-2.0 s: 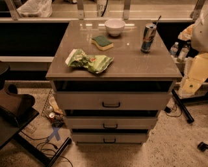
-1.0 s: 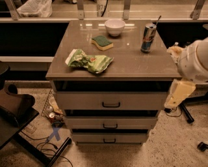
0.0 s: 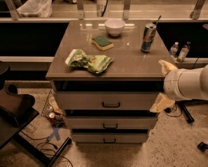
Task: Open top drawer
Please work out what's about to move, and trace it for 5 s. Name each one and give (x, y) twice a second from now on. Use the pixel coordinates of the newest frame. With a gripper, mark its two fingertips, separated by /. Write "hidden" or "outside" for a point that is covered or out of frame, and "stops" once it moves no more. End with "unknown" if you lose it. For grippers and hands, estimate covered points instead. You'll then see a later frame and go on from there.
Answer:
robot gripper with yellow fingers: (159, 61)/(151, 111) (156, 65)/(149, 114) (150, 76)/(146, 123) (146, 82)/(143, 125) (143, 84)/(140, 124) (140, 84)/(138, 123) (138, 84)/(137, 123) (137, 88)/(135, 113) (137, 91)/(135, 107) (136, 92)/(135, 103) (137, 96)/(136, 106)

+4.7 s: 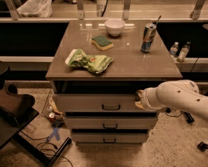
robot gripper with yellow fingers: (136, 92)/(135, 103) (138, 97)/(137, 107) (140, 99)/(140, 110) (140, 99)/(140, 110) (140, 99)/(140, 110) (140, 99)/(140, 110) (140, 99)/(140, 110) (141, 99)/(140, 110) (141, 99)/(141, 112) (143, 93)/(143, 120) (145, 87)/(145, 129)

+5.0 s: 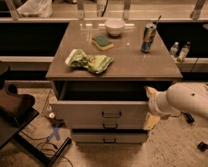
grey top drawer with black handle: (112, 102) (112, 103) (112, 103) (112, 104) (112, 105) (112, 105) (112, 105) (113, 105) (113, 106) (113, 108) (113, 111)
robot gripper with yellow fingers: (145, 87)/(145, 129) (143, 92)/(143, 122) (143, 99)/(142, 113) (155, 111)/(154, 115) (162, 114)/(162, 118) (151, 102)/(151, 106) (140, 90)/(140, 94) (137, 95)/(137, 99) (135, 99)/(135, 103) (138, 105)/(138, 108) (140, 110)/(140, 113)

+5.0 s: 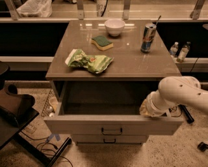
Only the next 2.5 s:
grey top drawer with black handle: (113, 111) (113, 116) (113, 120) (113, 122) (113, 127) (114, 131)
robot gripper with yellow fingers: (140, 110)/(140, 113) (142, 114)/(142, 117) (144, 122)/(145, 126) (144, 129)/(146, 133) (143, 120)/(151, 142) (142, 110)/(157, 151)

